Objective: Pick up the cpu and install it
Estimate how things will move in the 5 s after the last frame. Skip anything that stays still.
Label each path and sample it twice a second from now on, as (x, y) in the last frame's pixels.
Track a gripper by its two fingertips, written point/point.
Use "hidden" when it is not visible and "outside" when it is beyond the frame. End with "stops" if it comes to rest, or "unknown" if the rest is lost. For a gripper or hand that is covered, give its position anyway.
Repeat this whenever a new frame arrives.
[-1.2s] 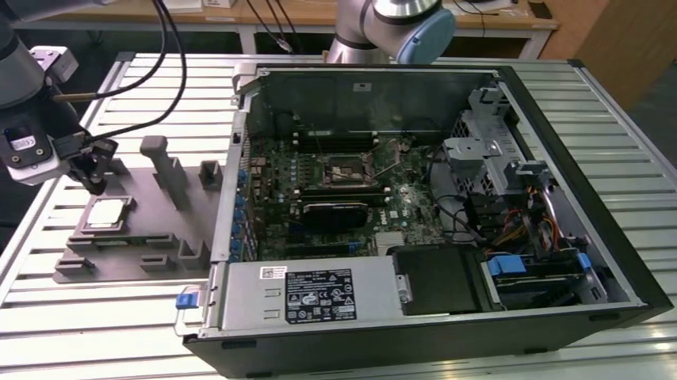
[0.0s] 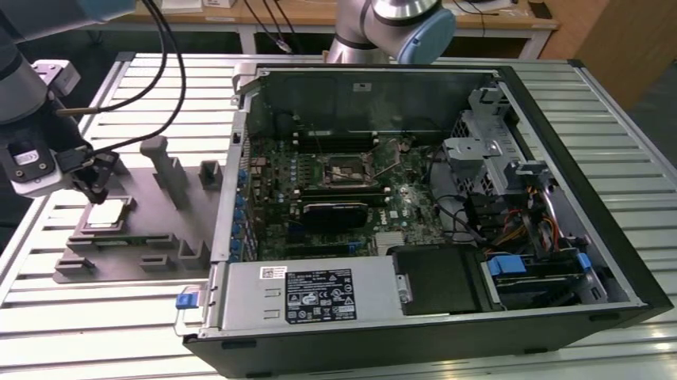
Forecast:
gripper: (105, 202)/(105, 202) (107, 205)/(106, 205) (109, 209)/(109, 209) (110, 211)/(109, 211) (110, 212)/(109, 212) (110, 213)/(109, 213) (111, 213)/(108, 213) (117, 213)/(102, 212) (122, 212)/(95, 212) stops

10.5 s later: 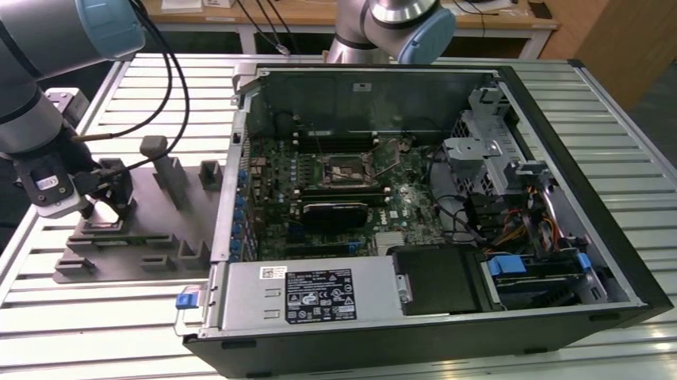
silver square CPU: (106, 213) (104, 211) (101, 209) (98, 205) (94, 201) (91, 198) (87, 193) (83, 188) (78, 183) (72, 176) (66, 169)
gripper: (127, 216)/(97, 217) (125, 214)/(96, 215) (123, 211)/(93, 212) (121, 208)/(91, 209) (118, 205)/(88, 205) (115, 201)/(84, 201) (111, 196)/(80, 197) (107, 191)/(75, 192) (103, 186)/(71, 186) (99, 180)/(65, 180) (94, 173)/(60, 174)

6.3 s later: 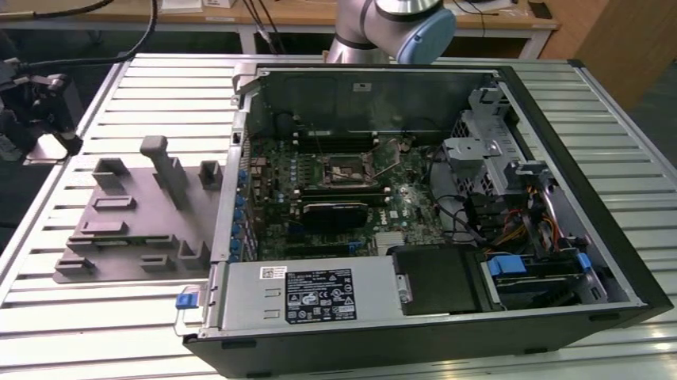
silver square CPU: (49, 150) (40, 141) (33, 133) (25, 125) (17, 115) (8, 104) (2, 93) (0, 82) hidden hidden hidden
gripper: (81, 155)/(44, 155) (75, 147)/(37, 148) (69, 139)/(30, 140) (62, 131)/(23, 131) (55, 121)/(14, 121) (48, 112)/(6, 112) (40, 101)/outside (32, 90)/outside (22, 77)/outside (11, 63)/outside (6, 56)/outside

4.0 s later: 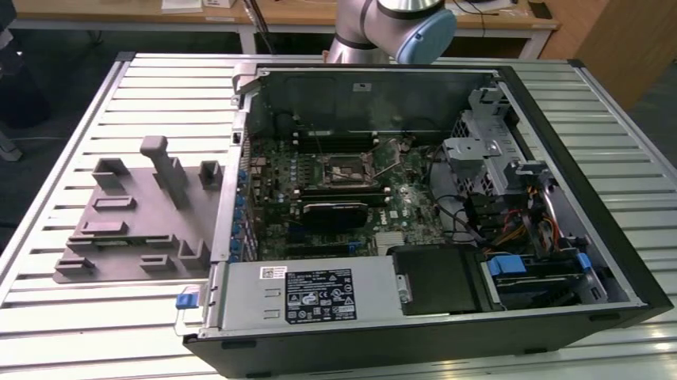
silver square CPU: hidden hidden hidden hidden (0, 43) (11, 43) (33, 43) (65, 43) (99, 43) (125, 43) (151, 43)
gripper: (22, 77)/outside (11, 63)/outside (6, 56)/outside (9, 56)/outside (27, 56)/outside (53, 55)/(5, 55) (78, 55)/(30, 55) (107, 55)/(60, 55) (137, 55)/(90, 55) (161, 54)/(115, 54) (189, 54)/(144, 54)

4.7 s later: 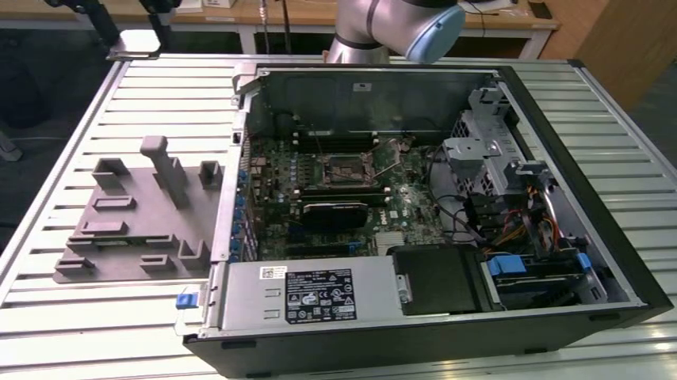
silver square CPU: (135, 43) (161, 43) (187, 42) (213, 42) (238, 41) (262, 41) (281, 40) (304, 40) (327, 40) (350, 41) (358, 46)
gripper: (175, 54)/(129, 54) (198, 54)/(153, 54) (221, 53)/(177, 53) (244, 53)/(200, 53) (266, 52)/(223, 52) (288, 52)/(245, 52) (310, 52)/(267, 52) (331, 51)/(289, 51) (352, 50)/(311, 50) (370, 51)/(329, 51) (380, 58)/(340, 58)

